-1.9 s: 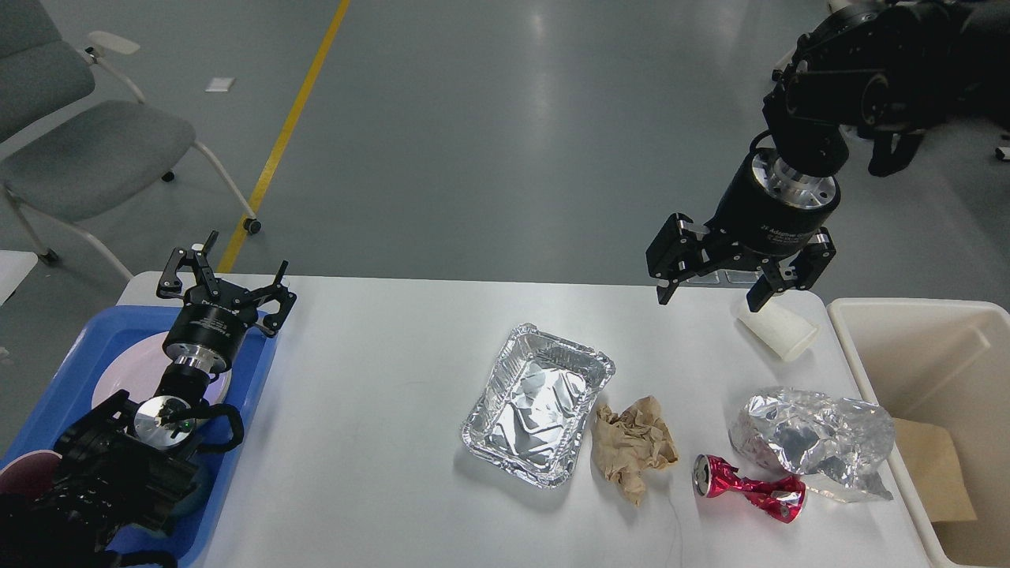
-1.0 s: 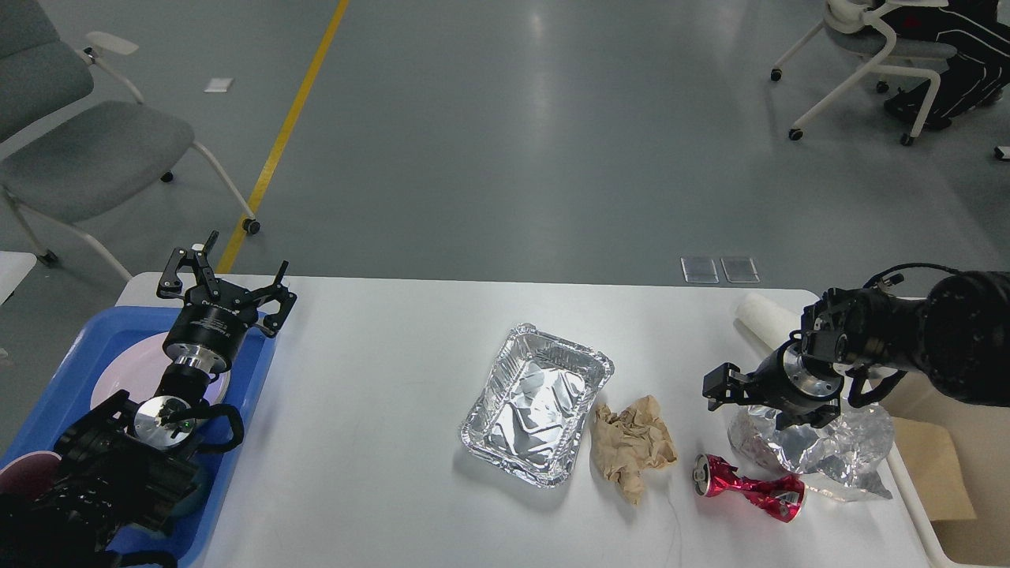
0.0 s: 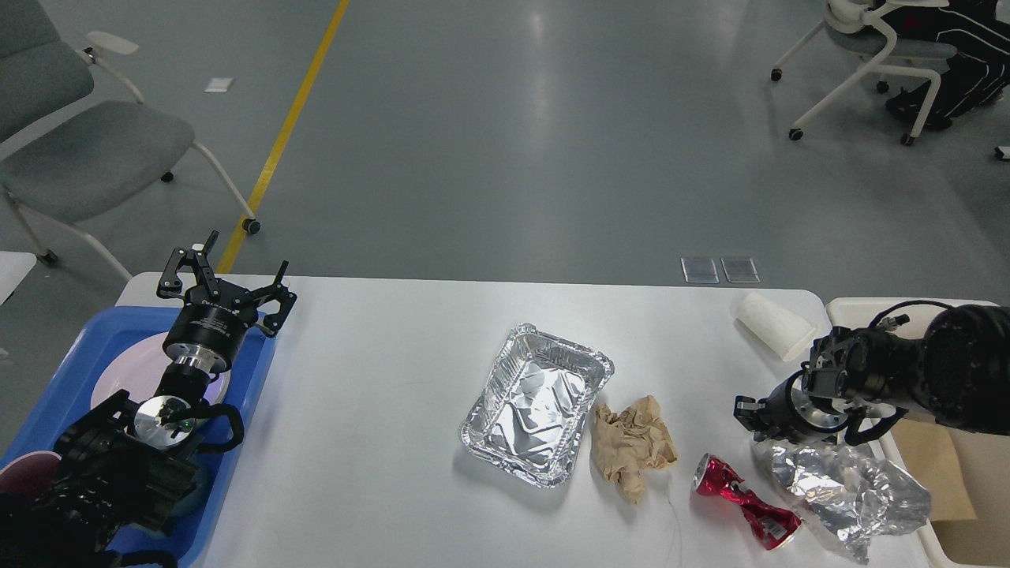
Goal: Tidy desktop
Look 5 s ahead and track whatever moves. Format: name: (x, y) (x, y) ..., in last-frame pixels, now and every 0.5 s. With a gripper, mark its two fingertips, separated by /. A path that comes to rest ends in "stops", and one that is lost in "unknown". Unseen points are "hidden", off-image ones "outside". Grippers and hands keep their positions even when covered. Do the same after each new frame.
crumpled silver foil: (847, 494) (927, 400) (923, 223) (999, 301) (914, 428) (911, 442) stops
crushed red can: (746, 500) (718, 516) (748, 507) stops
robot's right gripper: (760, 432)/(760, 432) (832, 341)/(832, 341) (822, 169)/(822, 169) (945, 229)/(945, 229) (954, 328)/outside (868, 282)/(933, 312) (675, 207)/(748, 218) (587, 259)/(663, 271) (601, 390)/(664, 407) (618, 428)/(678, 448) (611, 437)/(670, 459)

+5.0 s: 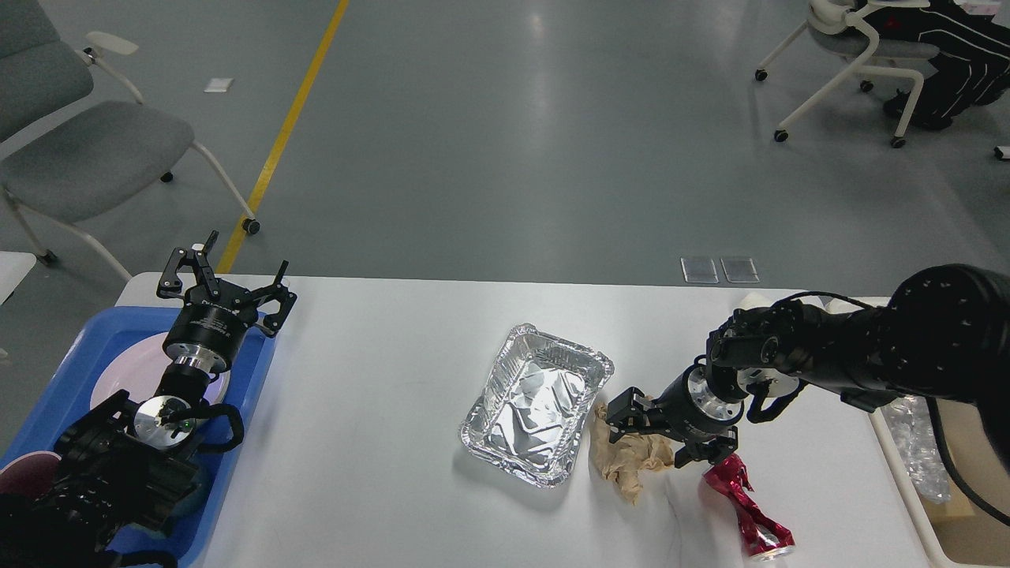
crumpled brown paper: (633, 447) (630, 458) (676, 392) (775, 347) (891, 353) (967, 382) (949, 439) (939, 473) (942, 470) stops
robot's right gripper: (612, 436)/(671, 458) (643, 467)/(643, 467) (688, 370)/(688, 370) (739, 187)/(739, 187) (884, 229)/(884, 229) (959, 370)/outside (956, 384)/outside (809, 214)/(876, 237) (662, 200)/(741, 207) (588, 313)/(661, 323) (567, 392)/(625, 410)

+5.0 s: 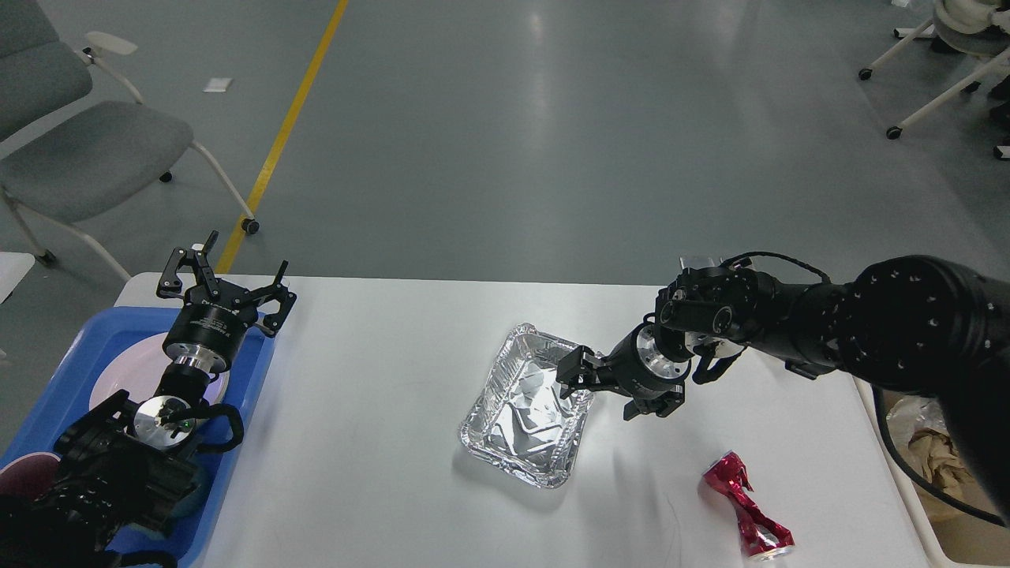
crumpled silver foil: (928, 440) hidden hidden hidden (928, 440) (928, 440) (928, 440) hidden (911, 429) stops
crumpled brown paper: (947, 467) hidden hidden (947, 467) (947, 467) (947, 467) (947, 467) hidden (942, 442) stops
aluminium foil tray: (537, 404) (537, 404) (548, 403) (592, 370) (695, 289) (826, 244) (973, 364) (954, 457) (966, 483) stops
robot's right gripper: (564, 393)/(622, 411) (564, 405)/(615, 427) (584, 438)/(584, 438) (618, 403)/(618, 403) (705, 269)/(705, 269) (845, 198)/(845, 198) outside outside (849, 233)/(917, 257) (694, 249)/(770, 262) (694, 278)/(768, 301)

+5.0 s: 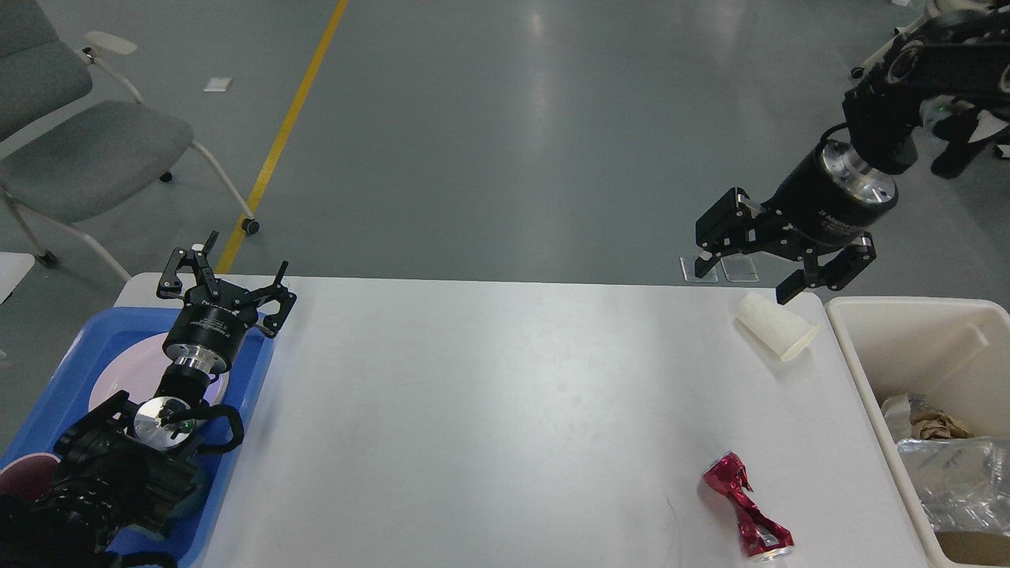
crushed red can: (748, 506) (748, 506) (748, 506) (750, 495) (737, 405) (810, 311) (959, 302) (980, 372) (936, 443) (914, 463) (914, 462)
robot's right gripper: (691, 269)/(766, 291) (724, 469)/(796, 470) (729, 527)/(793, 513) (751, 493)/(751, 493) (735, 424)/(735, 424) (742, 192)/(742, 192) (933, 216)/(933, 216) (991, 376)/outside (953, 317)/outside (894, 191)/(957, 229) (780, 174)/(862, 182)

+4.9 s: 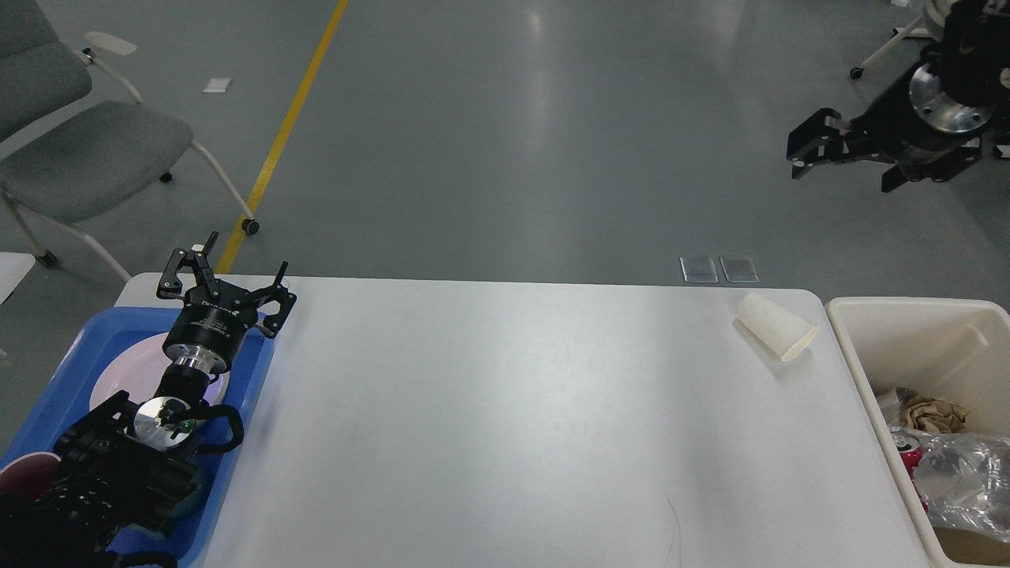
robot's right gripper: (796, 170)/(877, 182) (729, 179)/(811, 177) (793, 322)/(851, 354) (835, 315)/(869, 365) (799, 289)/(819, 338) (780, 299)/(807, 345) (773, 309)/(798, 340) (773, 318)/(794, 343) (774, 316)/(800, 344) (776, 323)/(795, 343) (767, 326)/(792, 352)

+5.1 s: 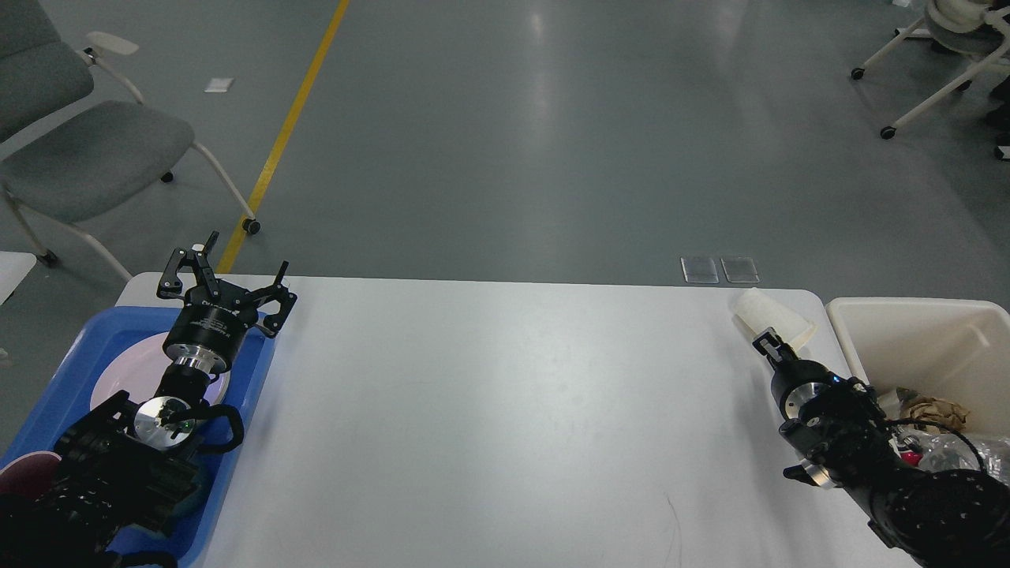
robot's right gripper: (764, 323)/(798, 359) (769, 322)/(801, 355) (799, 293)/(833, 335) (777, 303)/(804, 334) (776, 316)/(781, 321) (765, 326)/(765, 326) stops

